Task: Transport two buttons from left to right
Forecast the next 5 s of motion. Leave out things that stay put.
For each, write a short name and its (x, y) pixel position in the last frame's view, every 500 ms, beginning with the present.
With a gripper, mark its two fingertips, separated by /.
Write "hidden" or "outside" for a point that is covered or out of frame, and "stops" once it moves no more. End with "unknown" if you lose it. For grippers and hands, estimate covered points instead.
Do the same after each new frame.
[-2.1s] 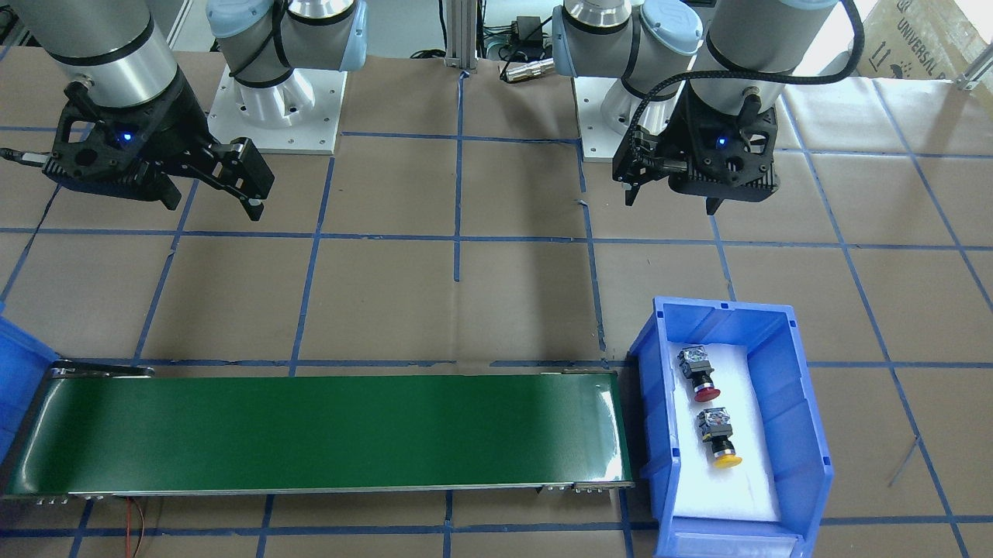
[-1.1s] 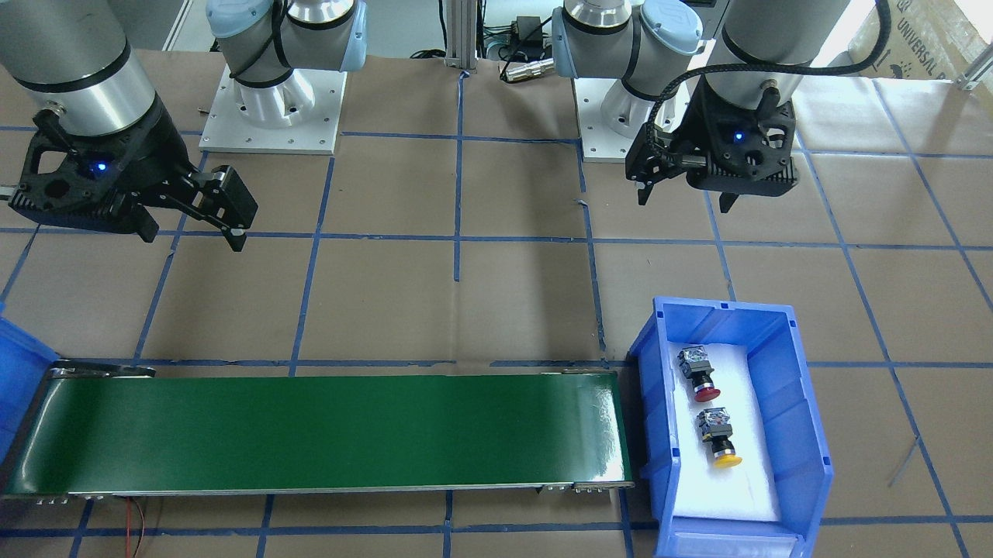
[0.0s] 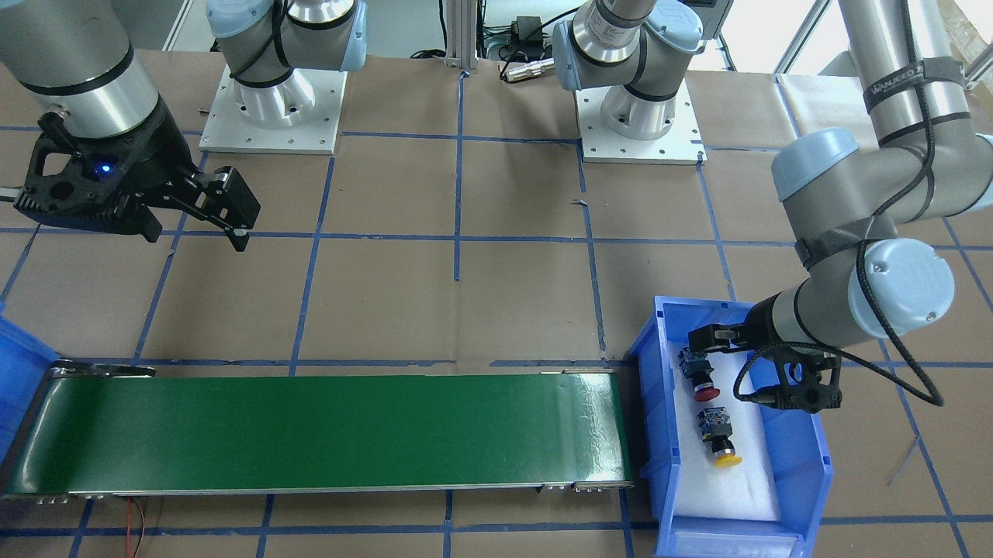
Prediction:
red push button: (698, 372) (698, 372) (701, 375) (705, 377) (693, 382) (602, 399) (567, 407) (548, 413) (529, 418) (520, 417) (511, 416)
robot's left gripper: (754, 346)/(696, 347) (729, 368)/(676, 369) (715, 370)/(677, 371) (729, 377)/(703, 377) (703, 377)/(671, 372) (618, 389)/(587, 385) (557, 410)/(529, 407) (559, 412)/(522, 408) (597, 404)/(530, 397) (726, 407)/(655, 400) (783, 416)/(716, 410)

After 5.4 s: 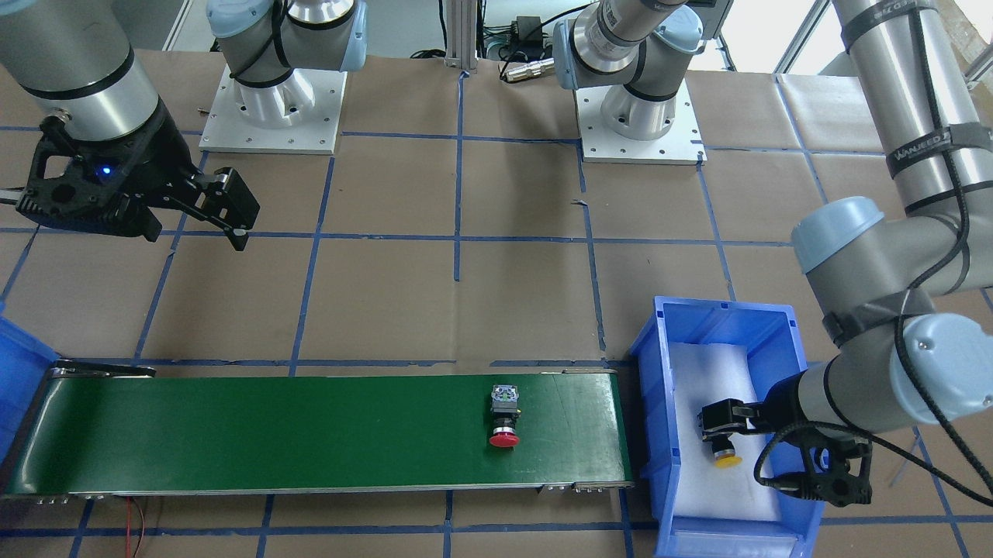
red push button: (504, 415) (494, 415) (483, 415) (473, 416) (463, 417) (453, 417) (442, 417) (433, 417) (423, 417) (414, 417) (404, 417)
yellow push button: (718, 436) (718, 436) (718, 436) (685, 427) (643, 416) (605, 413) (577, 423) (562, 425) (554, 423) (545, 423) (536, 423)
robot's left gripper: (768, 437)/(706, 432) (757, 442)/(698, 437) (743, 442)/(692, 437) (742, 440)/(716, 438) (723, 401)/(692, 399) (602, 419)/(573, 416) (582, 428)/(554, 425) (601, 425)/(539, 416) (633, 334)/(558, 325) (647, 254)/(574, 247) (664, 239)/(591, 234)
robot's right gripper: (240, 245)/(159, 236) (238, 249)/(158, 240) (233, 250)/(153, 241) (222, 250)/(142, 240) (220, 273)/(143, 262) (222, 323)/(145, 313) (212, 360)/(136, 352) (218, 377)/(145, 368) (233, 393)/(163, 385) (261, 412)/(193, 407) (271, 424)/(203, 423)

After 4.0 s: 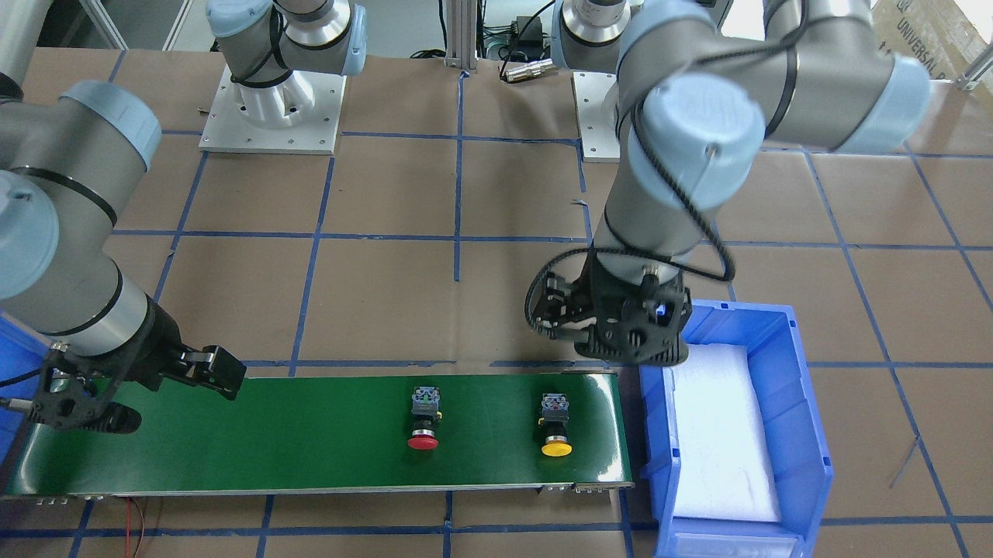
red push button: (424, 417) (414, 417) (405, 417) (395, 417) (385, 418) (376, 418) (367, 418) (359, 418) (349, 418) (339, 418) (330, 419)
yellow push button: (554, 423) (545, 423) (536, 423) (526, 423) (516, 424) (506, 425) (499, 425) (491, 425) (481, 425) (471, 425) (462, 425)
robot's left gripper: (632, 339)/(557, 330) (647, 255)/(573, 248) (664, 239)/(591, 234) (671, 230)/(598, 225) (683, 239)/(611, 237) (695, 238)/(623, 236) (694, 236)/(622, 235) (692, 233)/(620, 232) (691, 229)/(620, 227) stops
robot's right gripper: (233, 392)/(162, 384) (260, 411)/(192, 407) (271, 424)/(203, 423) (283, 424)/(217, 424) (295, 425)/(229, 425) (305, 424)/(240, 424) (311, 419)/(246, 419) (311, 418)/(246, 418) (312, 415)/(248, 416) (320, 414)/(257, 416) (321, 410)/(259, 411)

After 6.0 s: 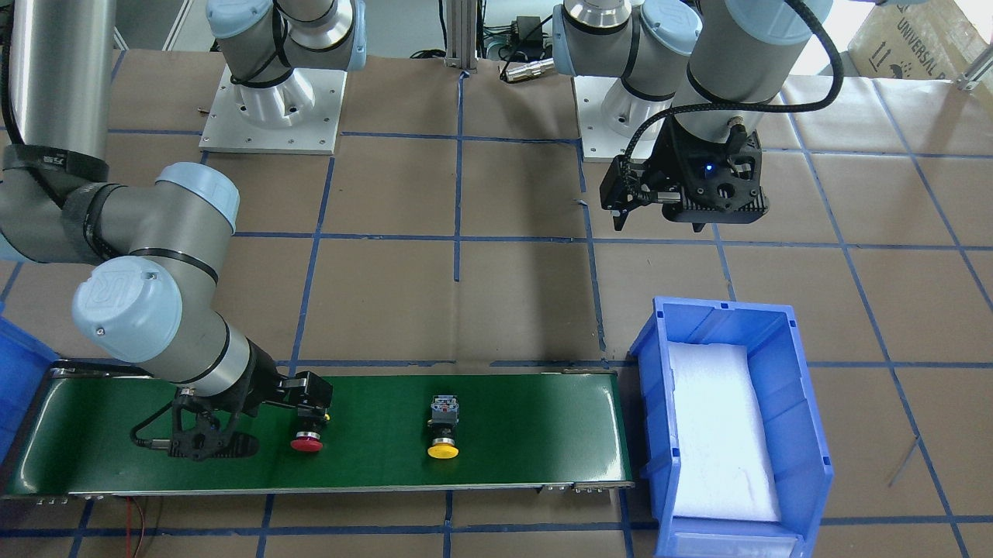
red push button: (310, 420) (300, 420) (291, 420) (249, 427) (200, 436) (168, 442) hidden hidden hidden hidden hidden
yellow push button: (444, 426) (434, 426) (424, 426) (414, 426) (405, 426) (396, 426) (386, 426) (377, 426) (367, 427) (358, 427) (348, 428)
robot's right gripper: (322, 409)/(260, 410) (324, 407)/(263, 408) (322, 407)/(265, 408) (309, 395)/(278, 395) (279, 402)/(250, 401) (139, 417)/(104, 417) outside outside outside outside outside

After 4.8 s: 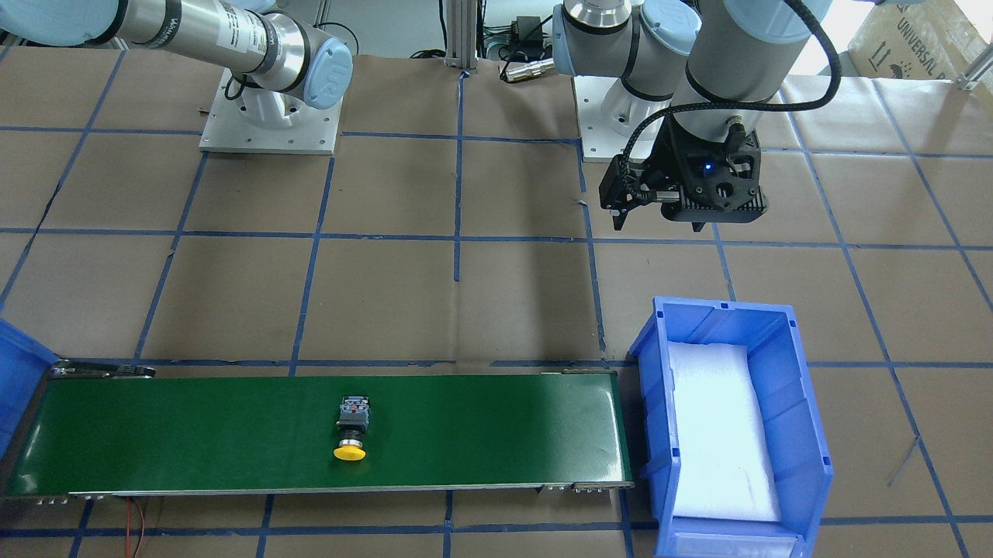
yellow push button: (352, 428) (342, 428) (332, 428) (323, 428) (313, 428) (303, 429) (292, 429) (282, 429) (272, 428) (267, 428) hidden
robot's right gripper: outside outside outside (111, 410)/(24, 433) (221, 392)/(147, 412) (274, 401)/(204, 418) (307, 409)/(241, 423) (306, 415)/(242, 427) (294, 416)/(244, 422) (272, 416)/(244, 420) (216, 424)/(184, 426)

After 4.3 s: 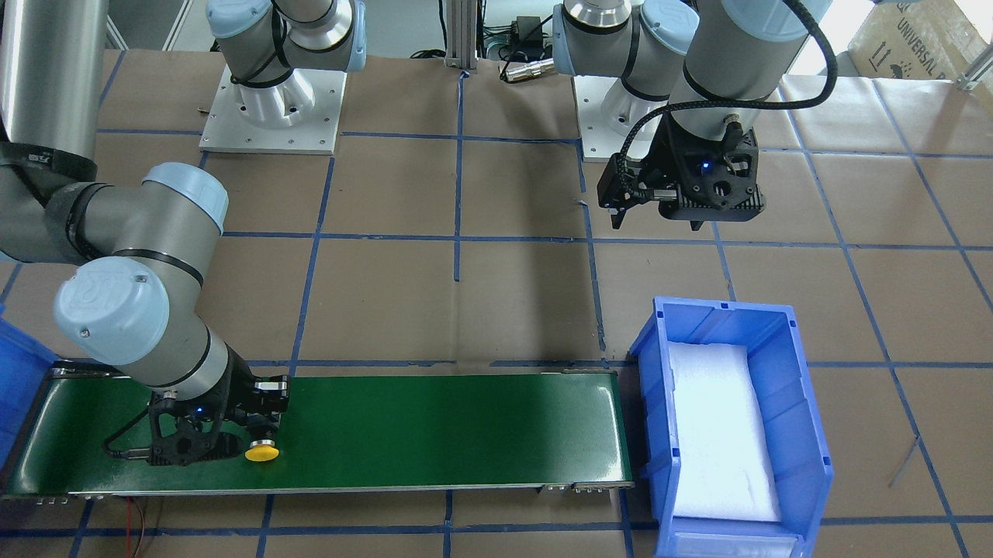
robot's right gripper: (276, 416)/(248, 419) (261, 418)/(232, 421) (115, 425)/(80, 428) outside outside outside outside outside outside (77, 349)/outside (230, 306)/(141, 310)

